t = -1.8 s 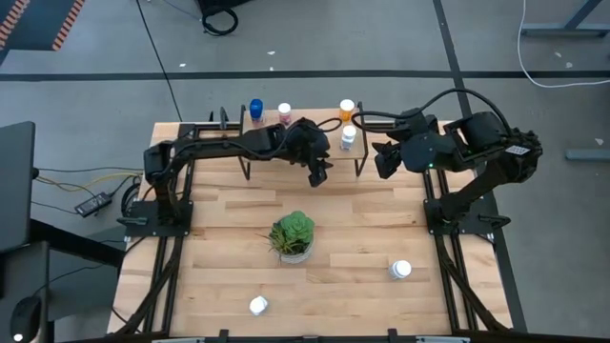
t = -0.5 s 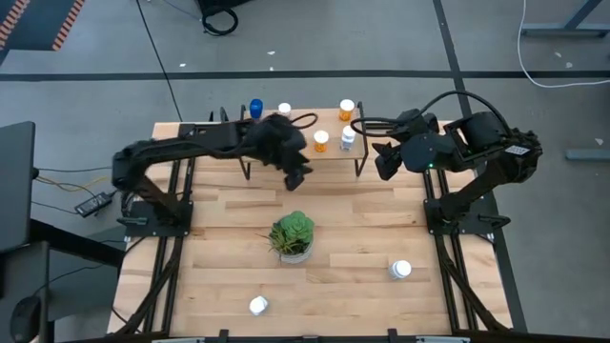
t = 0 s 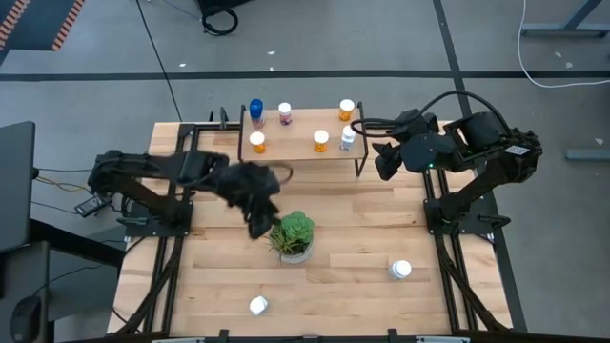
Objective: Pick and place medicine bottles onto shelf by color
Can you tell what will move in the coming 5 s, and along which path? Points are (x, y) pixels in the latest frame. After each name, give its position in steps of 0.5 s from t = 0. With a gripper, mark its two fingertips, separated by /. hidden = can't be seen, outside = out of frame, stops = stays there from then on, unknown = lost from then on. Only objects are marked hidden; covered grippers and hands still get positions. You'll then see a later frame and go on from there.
robot's left gripper: (279, 213)/(281, 222) (250, 252)/(252, 266) (246, 277)/(258, 296) (247, 296)/(264, 312) (248, 294)/(264, 312) (250, 293)/(265, 311) (252, 297)/(264, 312) (253, 299)/(262, 311) (254, 293)/(263, 303) (243, 259)/(250, 270) (248, 211)/(253, 222)
robot's right gripper: (373, 146)/(386, 134) (371, 148)/(385, 138) (370, 152)/(383, 141) (371, 162)/(381, 147) (371, 162)/(381, 146) (371, 161)/(381, 146) (371, 161)/(381, 146) (371, 160)/(381, 145) (371, 159)/(381, 144) (371, 158)/(382, 144) (372, 146)/(385, 134)

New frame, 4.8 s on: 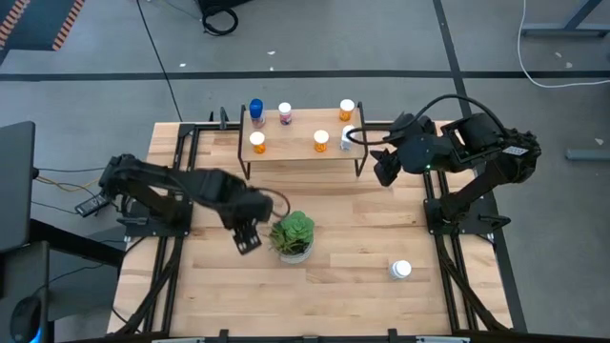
robot's left gripper: (243, 228)/(248, 240) (260, 172)/(265, 184) (274, 139)/(279, 150) (276, 138)/(281, 150) (279, 132)/(284, 144) stops
robot's right gripper: (371, 154)/(383, 141) (372, 144)/(386, 132) (373, 142)/(386, 129) (374, 126)/(389, 115) (374, 113)/(390, 103) (364, 102)/(381, 93) stops

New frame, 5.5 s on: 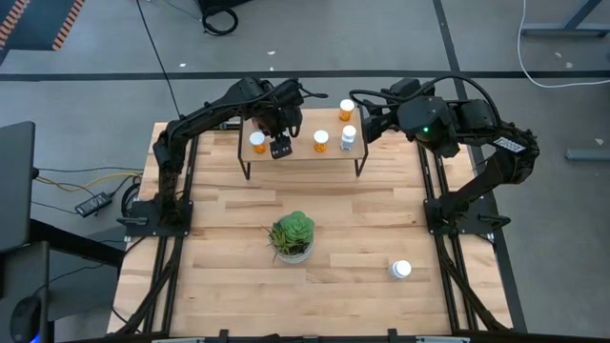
robot's left gripper: (281, 132)/(285, 146) (284, 130)/(288, 145) (281, 133)/(285, 145) (276, 134)/(281, 150) (280, 137)/(283, 148) (285, 133)/(288, 145) (284, 131)/(288, 144) (283, 128)/(287, 141) (279, 121)/(286, 136) (288, 143)/(294, 158) (312, 176)/(316, 192)
robot's right gripper: (364, 101)/(381, 92) (365, 99)/(382, 89) (365, 98)/(382, 89) (365, 98)/(382, 89) (365, 98)/(382, 89) (365, 98)/(382, 89) (365, 98)/(382, 89) (365, 98)/(382, 89) (368, 122)/(383, 113) (356, 193)/(365, 181) (372, 234)/(380, 226)

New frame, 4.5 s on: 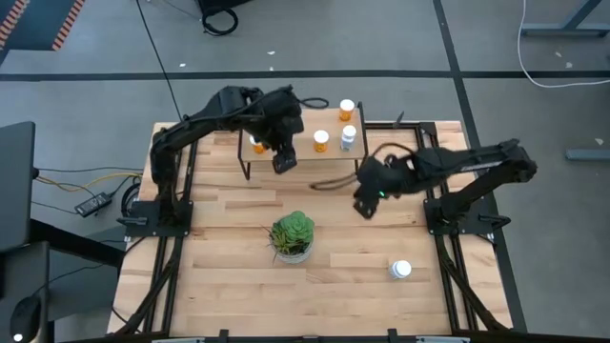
robot's left gripper: (288, 143)/(294, 158) (312, 176)/(316, 192) (326, 181)/(329, 196) (325, 195)/(327, 211) (326, 196)/(329, 211) (329, 187)/(335, 199) (329, 185)/(336, 196) stops
robot's right gripper: (356, 193)/(365, 181) (372, 234)/(380, 226) (378, 245)/(389, 242) (383, 251)/(393, 248) (385, 259)/(394, 253) (398, 272)/(404, 261) (396, 272)/(402, 261) (398, 273)/(406, 258) (399, 277)/(407, 258) stops

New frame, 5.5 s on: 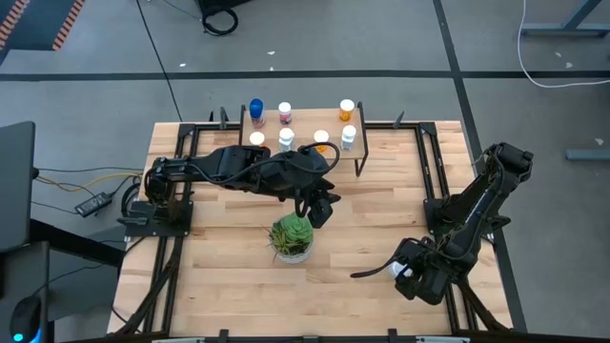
white round medicine bottle: (399, 270) (399, 270) (399, 273) (397, 273) (394, 271) (381, 258) (364, 238) hidden (353, 231) stops
robot's left gripper: (333, 186)/(339, 197) (333, 187)/(339, 198) (333, 187)/(339, 198) (333, 187)/(339, 198) (333, 187)/(339, 198) (333, 187)/(339, 198) (333, 187)/(339, 198) (333, 192)/(339, 203) (333, 194)/(339, 205) (333, 193)/(339, 204) (344, 203)/(349, 218)
robot's right gripper: (396, 280)/(407, 262) (394, 281)/(406, 265) (395, 282)/(407, 266) (394, 284)/(407, 270) (394, 282)/(405, 271) (380, 267)/(391, 258) (361, 246)/(372, 237) (349, 229)/(358, 220) (351, 243)/(362, 231) (358, 263)/(371, 248) (399, 289)/(414, 275)

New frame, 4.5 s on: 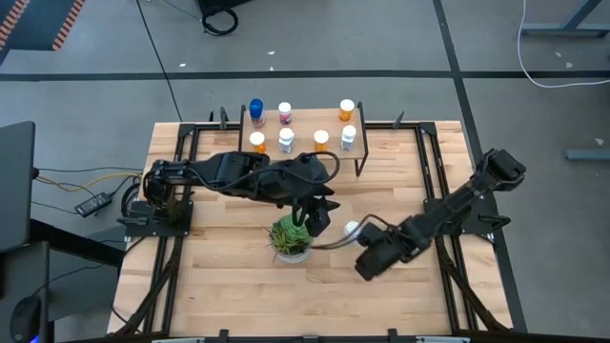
white round medicine bottle: (353, 231) (353, 231) (353, 231) (353, 231) hidden hidden hidden hidden hidden (354, 230) (354, 217)
robot's left gripper: (333, 193)/(339, 204) (344, 203)/(349, 218) (350, 211)/(353, 230) (354, 206)/(357, 224) (360, 215)/(361, 234) (356, 217)/(356, 236) (354, 221)/(354, 239) (354, 221)/(355, 239) (354, 221)/(355, 238) (354, 223)/(355, 237) (353, 209)/(355, 222)
robot's right gripper: (358, 263)/(371, 248) (399, 289)/(414, 275) (419, 298)/(433, 283) (418, 300)/(433, 285) (417, 298)/(432, 283) (415, 296)/(430, 281) stops

